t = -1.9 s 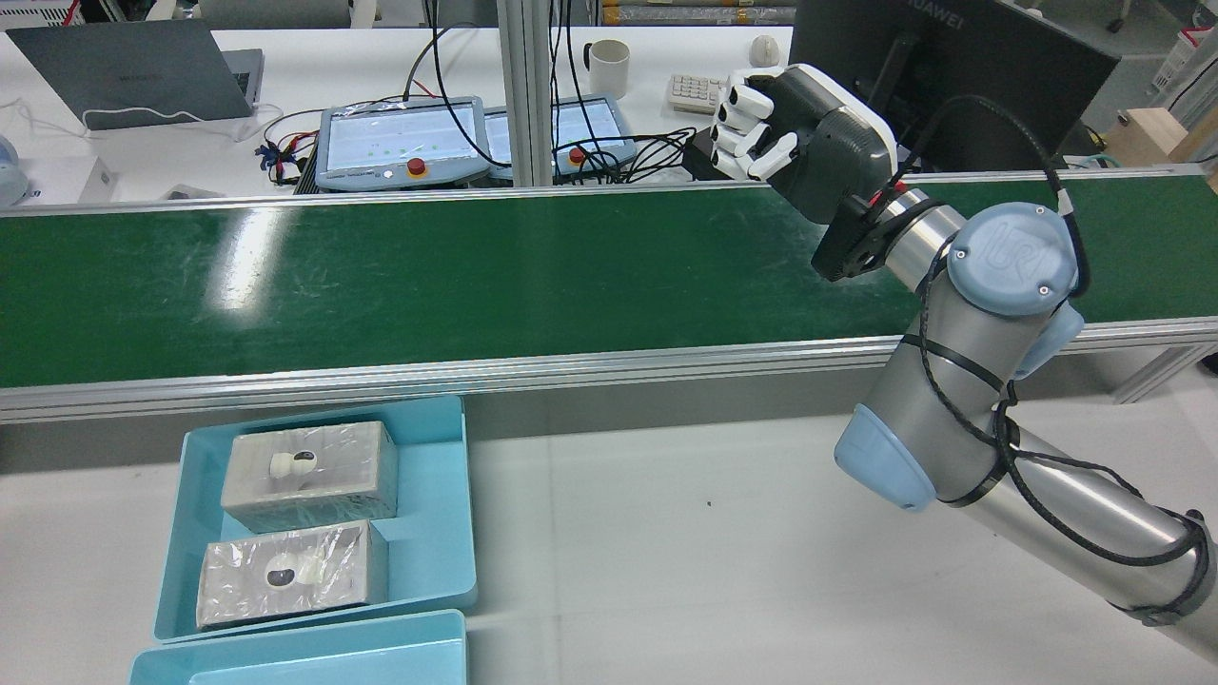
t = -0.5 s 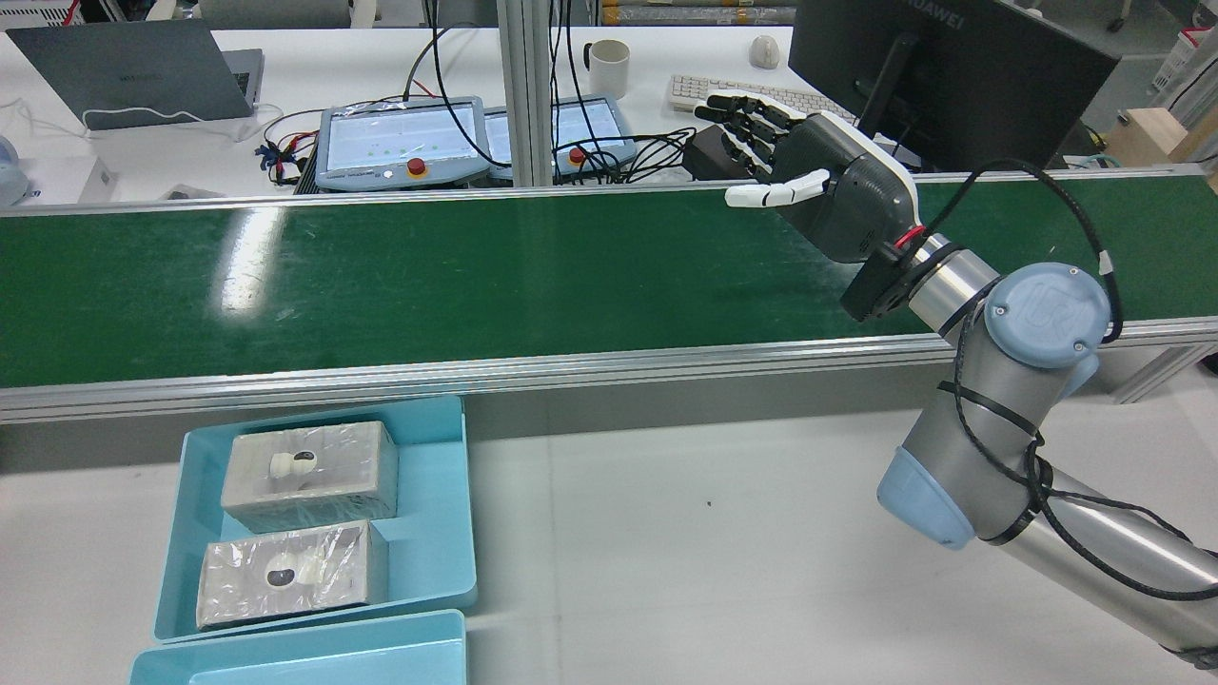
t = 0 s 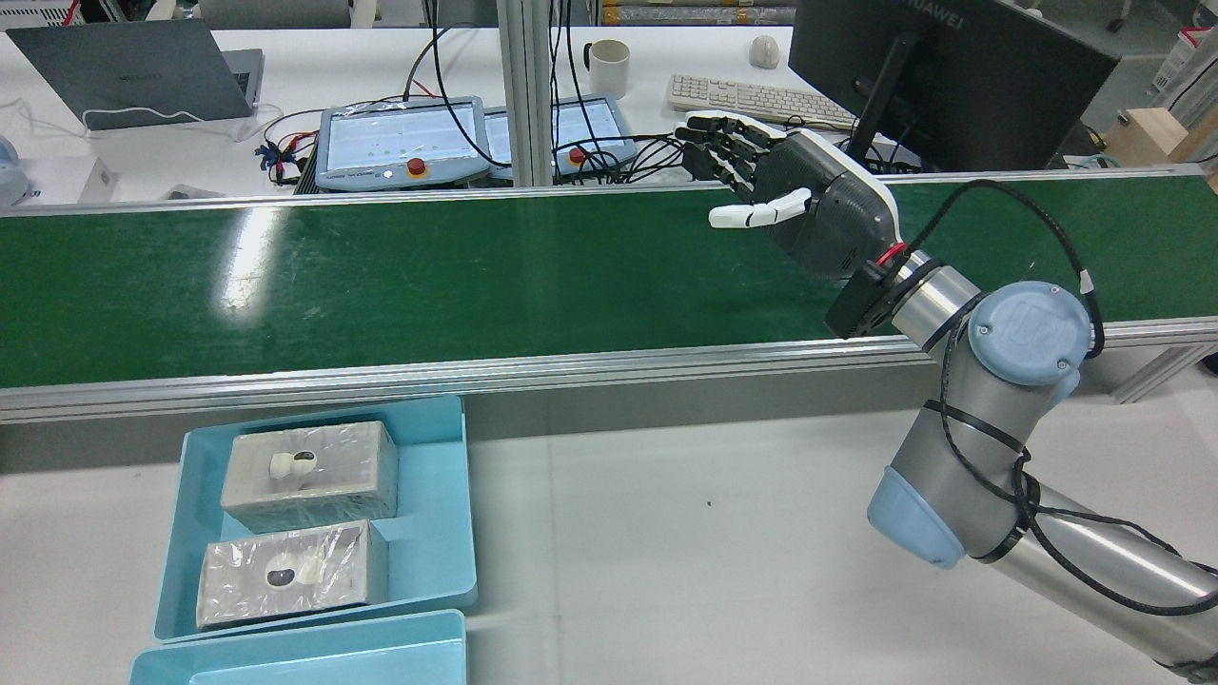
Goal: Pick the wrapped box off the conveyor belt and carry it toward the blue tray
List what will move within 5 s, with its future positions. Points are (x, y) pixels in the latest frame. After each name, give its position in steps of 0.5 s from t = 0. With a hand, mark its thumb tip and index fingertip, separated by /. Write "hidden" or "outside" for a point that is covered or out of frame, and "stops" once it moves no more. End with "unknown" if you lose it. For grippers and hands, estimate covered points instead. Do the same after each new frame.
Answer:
plastic-wrapped white box: hidden hidden hidden hidden hidden (6, 289) (10, 290) (27, 285) (35, 275) (47, 266) (62, 258)
five-fingered robot hand: (710, 217)/(681, 122) (705, 224)/(673, 134) (700, 231)/(668, 144) (697, 238)/(665, 154) (694, 245)/(661, 163) (690, 247)/(658, 167) (688, 244)/(656, 166) stops

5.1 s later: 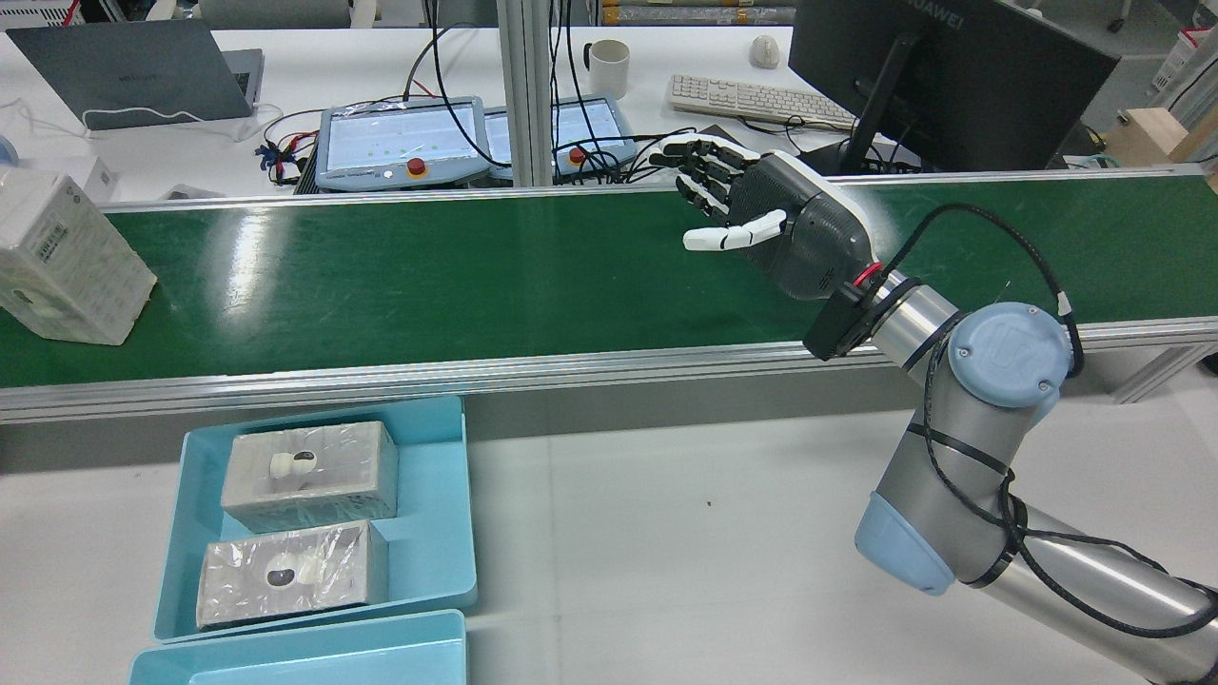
plastic-wrapped white box: (65, 257) (93, 253) (117, 251) (140, 249) (185, 248) (220, 247) (249, 245) (277, 243) (313, 242) (339, 242) (367, 240)
five-fingered robot hand: (683, 240)/(649, 158) (728, 200)/(707, 126) (734, 200)/(712, 124) (747, 197)/(711, 126) (738, 205)/(704, 128) (733, 211)/(698, 131) (731, 215)/(693, 133) (728, 219)/(689, 135) (722, 217)/(687, 137) stops

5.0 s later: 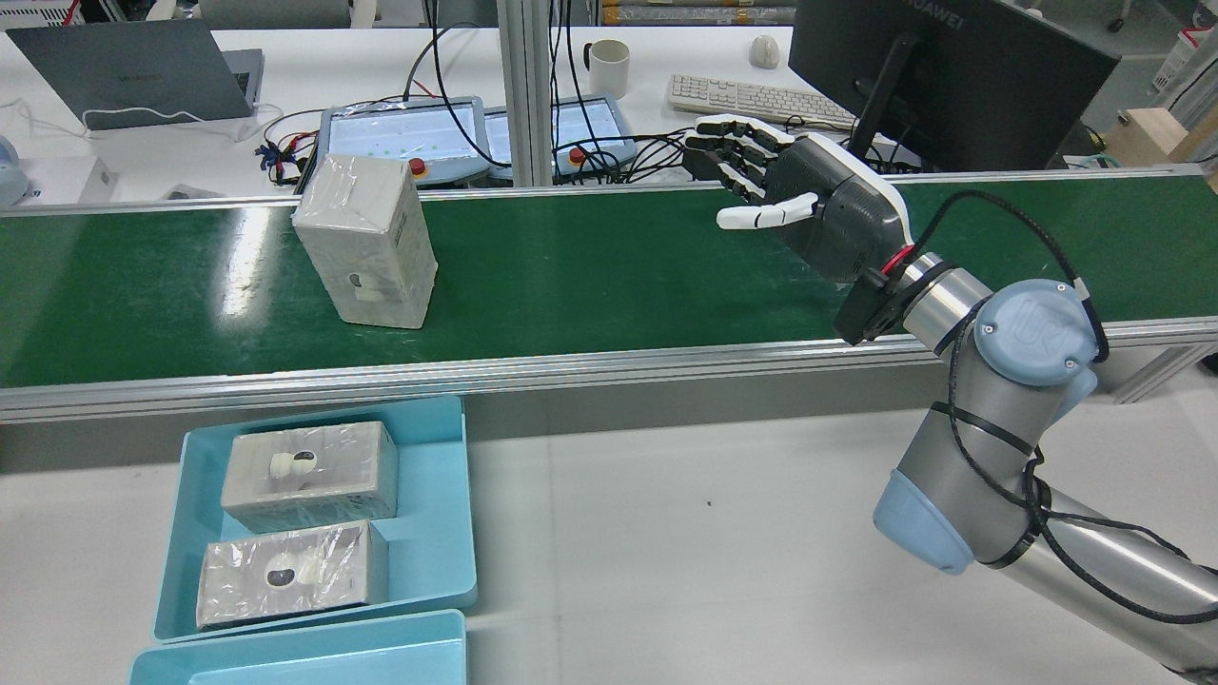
plastic-wrapped white box: (365, 240) (403, 238) (440, 236) (456, 236) (478, 236) (511, 234) (547, 232) (584, 231) (617, 230) (645, 228) (648, 229)
five-fingered robot hand: (718, 219)/(685, 139) (718, 223)/(683, 141) (714, 224)/(681, 143) (711, 227)/(679, 145) (708, 231)/(675, 150) (706, 235)/(673, 151) (689, 245)/(664, 154) (673, 254)/(655, 156) (659, 258)/(650, 158) (647, 255)/(649, 158) (641, 253)/(646, 157)

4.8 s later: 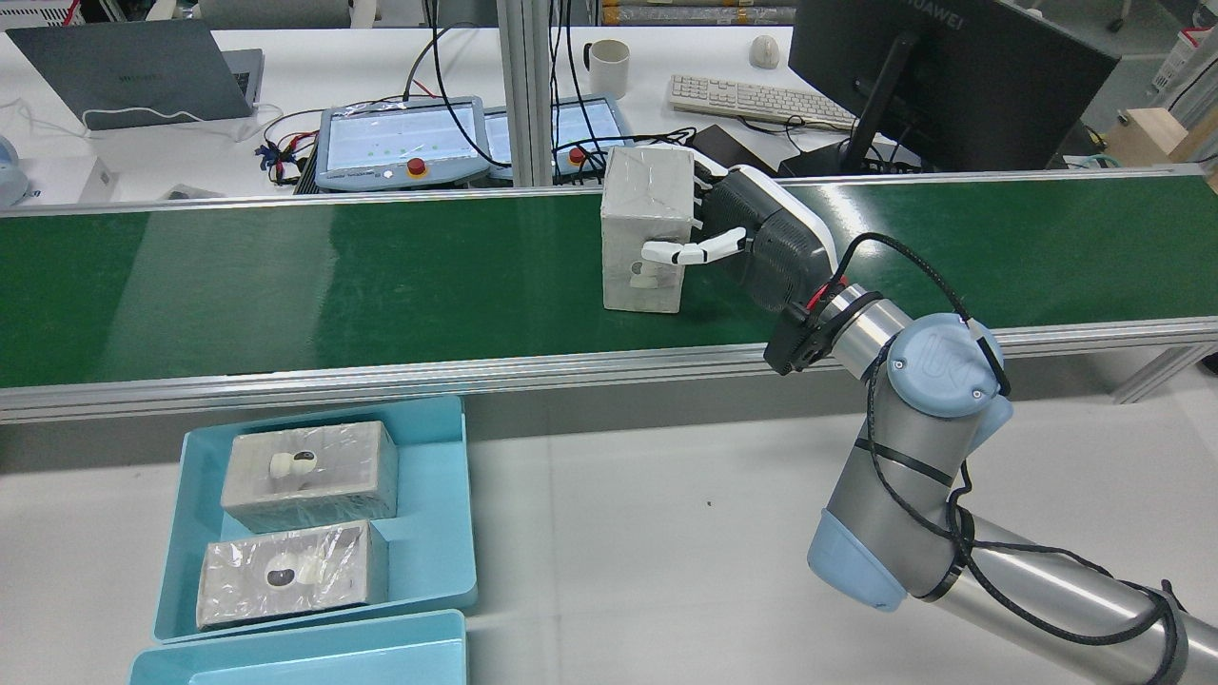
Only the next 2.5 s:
plastic-wrapped white box: (647, 228) (649, 230) (605, 235) (506, 312) (449, 378) (415, 426)
five-fingered robot hand: (641, 249)/(647, 156) (641, 257)/(646, 159) (599, 276)/(595, 150) (500, 363)/(497, 218) (440, 430)/(438, 287) (403, 476)/(400, 341)

